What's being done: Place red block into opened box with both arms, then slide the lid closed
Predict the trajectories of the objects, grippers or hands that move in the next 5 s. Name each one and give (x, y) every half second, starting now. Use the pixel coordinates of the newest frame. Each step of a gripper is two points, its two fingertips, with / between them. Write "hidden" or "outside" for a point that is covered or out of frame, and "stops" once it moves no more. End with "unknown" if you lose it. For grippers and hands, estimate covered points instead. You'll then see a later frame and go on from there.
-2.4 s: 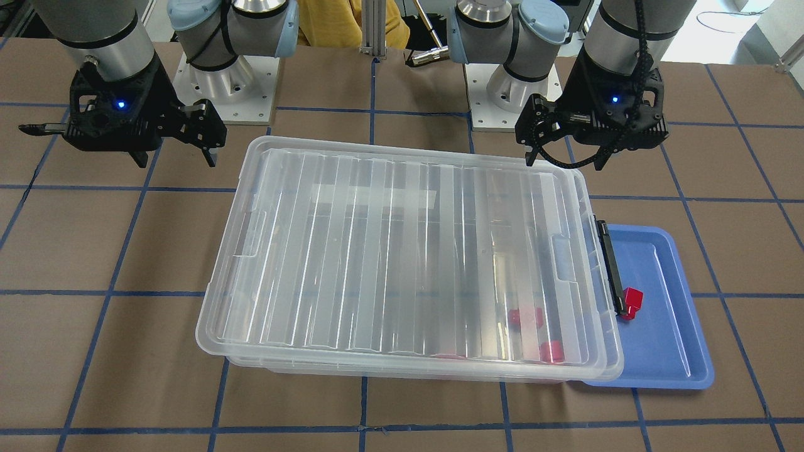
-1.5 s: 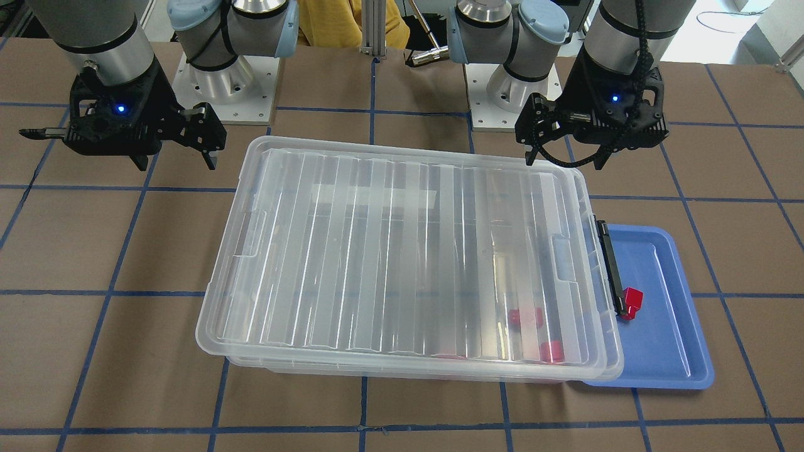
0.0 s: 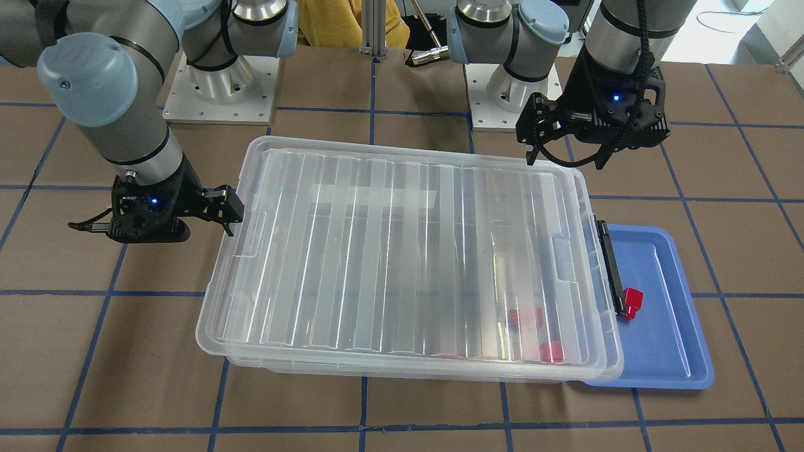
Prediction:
clear plastic lid: (411, 255) (408, 255) (405, 255) (399, 254) (390, 253) (376, 253) (357, 252) (339, 252) (323, 251) (306, 250) (298, 250)
robot's right gripper: (231, 232)/(175, 234) (233, 237)/(178, 239) (234, 240)/(180, 242) (230, 241)/(175, 244) (226, 241)/(171, 246) (211, 242)/(155, 250) (190, 244)/(132, 253) (171, 245)/(113, 254) (147, 244)/(87, 255) (133, 243)/(73, 255) (123, 243)/(61, 255)

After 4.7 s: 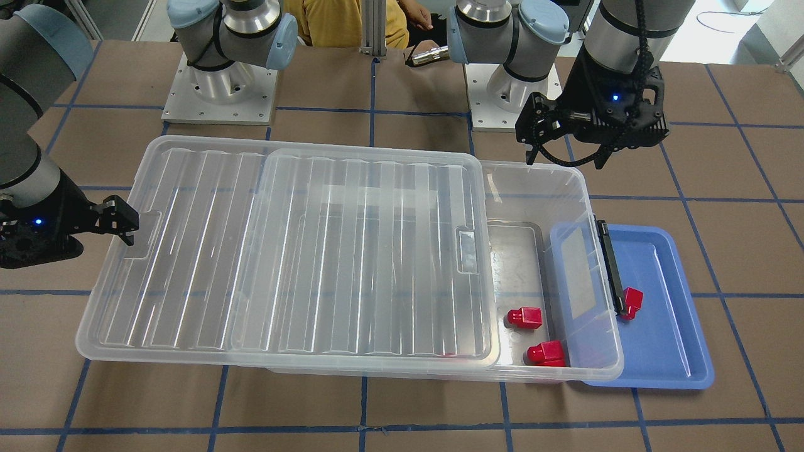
red block: (631, 303) (631, 303) (631, 303) (631, 303) (631, 303) (631, 303) (631, 303) (631, 303) (631, 303) (645, 295) (667, 283)
robot's left gripper: (593, 165)/(531, 161) (593, 165)/(531, 161) (592, 165)/(530, 161) (606, 167)/(544, 163) (650, 205)/(593, 191) (683, 268)/(635, 246) (682, 301)/(639, 277) (660, 306)/(621, 283) (649, 307)/(612, 288) (639, 307)/(614, 295) (650, 304)/(635, 297)
robot's right gripper: (129, 243)/(68, 255) (121, 243)/(58, 255) (119, 233)/(54, 243) (127, 207)/(60, 206) (172, 187)/(107, 183) (196, 182)/(131, 180) (198, 162)/(133, 160) (198, 154)/(133, 151) stops

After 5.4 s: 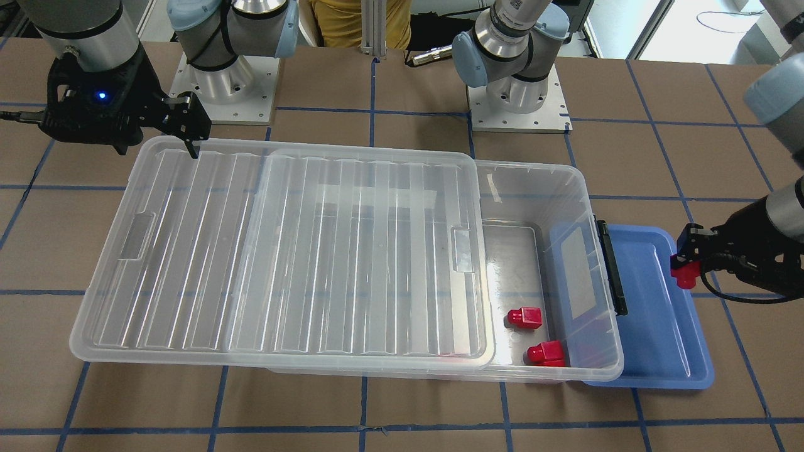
red block: (686, 272) (614, 250) (560, 238) (544, 246) (527, 255) (518, 259) (515, 259) (512, 260) stops
robot's left gripper: (687, 273)/(669, 267) (622, 241)/(601, 236) (552, 238)/(534, 235) (530, 248)/(512, 245) (526, 253)/(510, 251) (524, 256)/(508, 254) (520, 258)/(504, 256) (520, 256)/(503, 254) (531, 257)/(502, 255) (562, 244)/(515, 240) (581, 197)/(522, 191)

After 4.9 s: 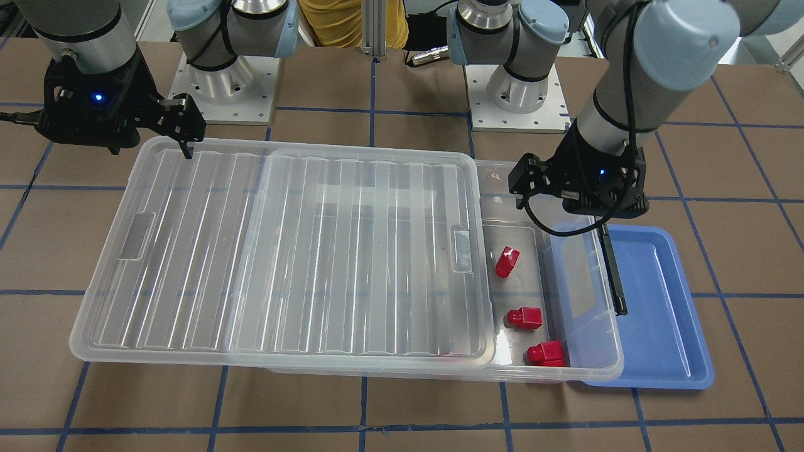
clear plastic lid: (294, 250) (294, 250) (294, 250) (294, 250) (294, 250) (294, 250) (309, 251) (330, 252) (354, 253) (385, 255) (398, 255)
robot's left gripper: (577, 210)/(521, 205) (591, 174)/(529, 168) (591, 172)/(530, 167) (596, 172)/(533, 166) (612, 173)/(548, 169) stops
robot's right gripper: (188, 156)/(122, 152) (177, 170)/(112, 165) (121, 196)/(57, 192) (90, 227)/(26, 228) (95, 231)/(36, 232) (105, 229)/(50, 230) (115, 227)/(61, 229) (139, 228)/(85, 233) (173, 230)/(119, 236) (201, 233)/(147, 239) (217, 231)/(163, 238)

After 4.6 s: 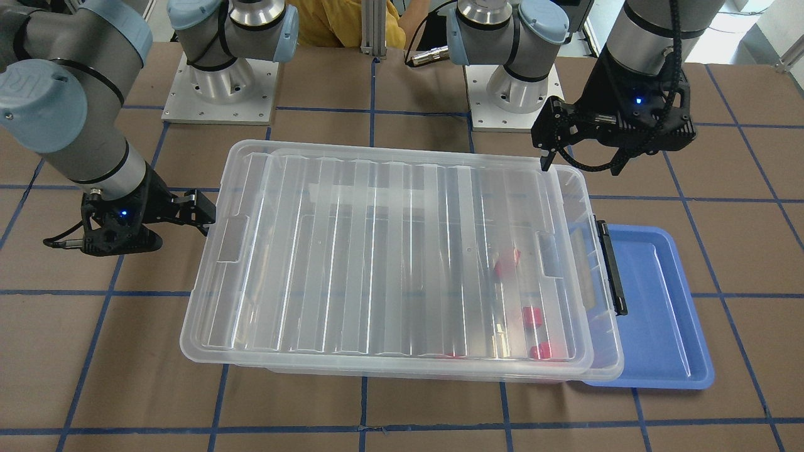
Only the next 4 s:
clear plastic lid: (391, 255) (399, 255) (408, 256) stops
robot's right gripper: (206, 233)/(151, 239) (218, 231)/(163, 238) (222, 231)/(168, 238) (225, 231)/(171, 239) (204, 226)/(143, 233) (197, 188)/(133, 187) (212, 172)/(150, 166) (198, 168)/(135, 161) (193, 165)/(129, 157)

